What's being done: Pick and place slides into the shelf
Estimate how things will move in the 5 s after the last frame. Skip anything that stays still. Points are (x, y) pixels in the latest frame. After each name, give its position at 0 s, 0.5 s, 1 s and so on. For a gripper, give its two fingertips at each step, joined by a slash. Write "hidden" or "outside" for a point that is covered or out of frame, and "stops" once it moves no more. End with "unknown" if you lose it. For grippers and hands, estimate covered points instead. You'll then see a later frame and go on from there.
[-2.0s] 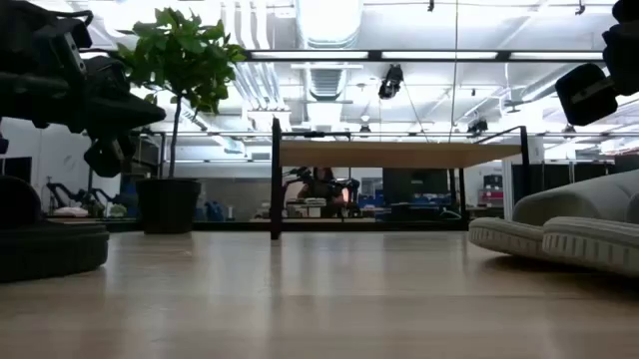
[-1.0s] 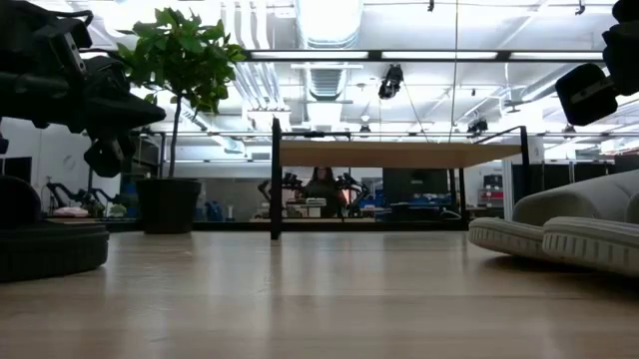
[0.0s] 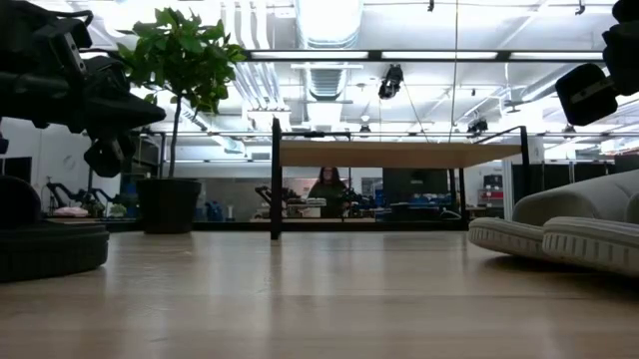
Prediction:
robot's left gripper: (162, 127)/(162, 127) (162, 127)/(162, 127) (162, 127)/(162, 127) (162, 127)/(162, 127) (162, 127)/(162, 127) (162, 127)/(162, 127) (162, 127)/(162, 127) (162, 123)/(162, 123) (165, 105)/(165, 105) (159, 45)/(159, 45) (159, 45)/(159, 45)
robot's right gripper: (609, 33)/(609, 33) (609, 33)/(609, 33) (609, 32)/(609, 33) (609, 33)/(609, 33) (609, 33)/(609, 33) (609, 33)/(609, 33) (609, 33)/(609, 33) (595, 37)/(595, 37) (578, 17)/(578, 17) outside (525, 17)/(517, 43)

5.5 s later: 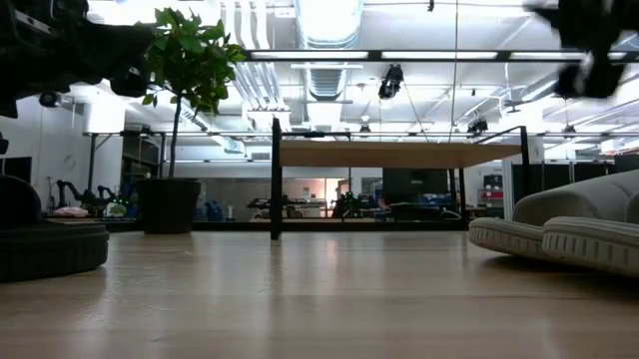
white slide sandal: (585, 217) (585, 217) (585, 217) (585, 217) (585, 217) (583, 217) (580, 217) (579, 216) (577, 216) (561, 199) (531, 134)
robot's right gripper: outside (557, 45)/(562, 65) (612, 101)/(625, 119) (620, 136)/outside (612, 153)/(630, 175) (604, 166)/(622, 187) (571, 158)/(585, 177) (586, 170)/(593, 182) (591, 176)/(591, 177) (561, 145)/(561, 146) (518, 80)/(518, 80)

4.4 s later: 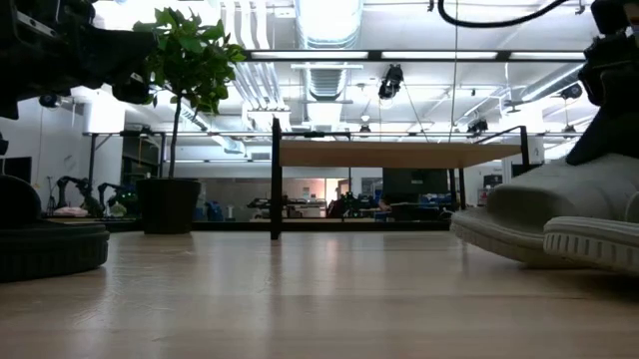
white slide sandal: (567, 212) (537, 147) (518, 70) (507, 43) (504, 39) (505, 32) (499, 8) (493, 0) (493, 0) (492, 0) (488, 0)
robot's left gripper: (162, 52)/(162, 52) (162, 52)/(162, 52) (162, 52)/(162, 52) (159, 12)/(159, 12) outside outside outside (356, 1)/outside (373, 2)/outside (397, 9)/outside outside
robot's right gripper: (568, 156)/(568, 156) (528, 94)/(528, 94) (499, 18)/(499, 18) outside outside outside outside outside stops

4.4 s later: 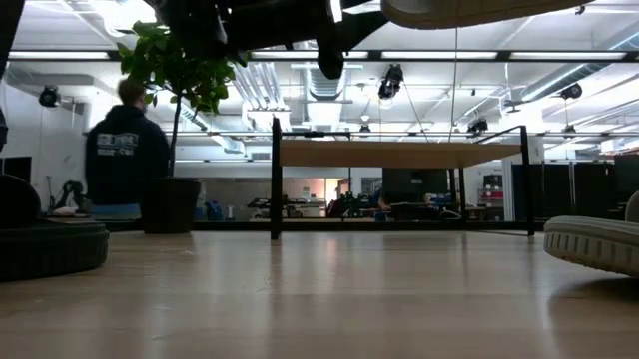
white slide sandal: (493, 0) (489, 0) (484, 0) (479, 0) (441, 0) (429, 0) (426, 0) (422, 0) (416, 0) stops
robot's left gripper: (392, 10)/outside (401, 2)/outside outside outside outside (345, 8)/(345, 5) (345, 8)/(345, 6) (347, 10)/(347, 8) (346, 3)/(346, 0) outside outside

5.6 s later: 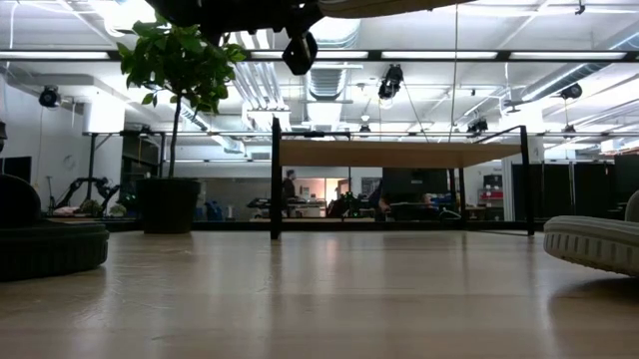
white slide sandal: (411, 0) (407, 0) (402, 0) (414, 0) (447, 26) (451, 67) (455, 102) (462, 123) (467, 134) stops
robot's right gripper: outside outside outside outside (448, 27)/(448, 27) (462, 82)/(462, 82) (450, 102)/(450, 102) (455, 127)/(455, 127) (464, 136)/(464, 136) (467, 135)/(467, 135) (468, 136)/(470, 135)

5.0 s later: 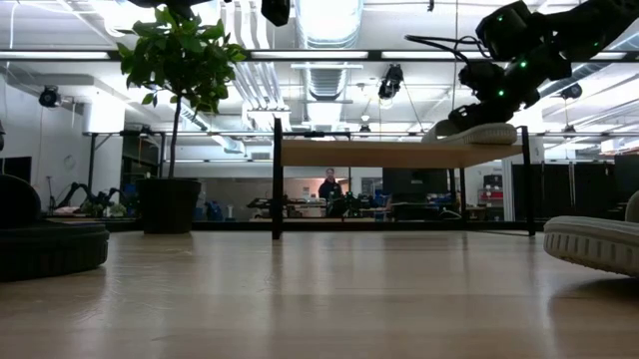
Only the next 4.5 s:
robot's right gripper: (468, 136)/(470, 135) (471, 142)/(482, 138) (474, 131)/(489, 129) (473, 111)/(486, 117) (467, 92)/(473, 104) (479, 60)/(476, 85) (509, 87)/(508, 113) (540, 82)/(538, 114) (560, 93)/(565, 126) (602, 79)/(607, 117)

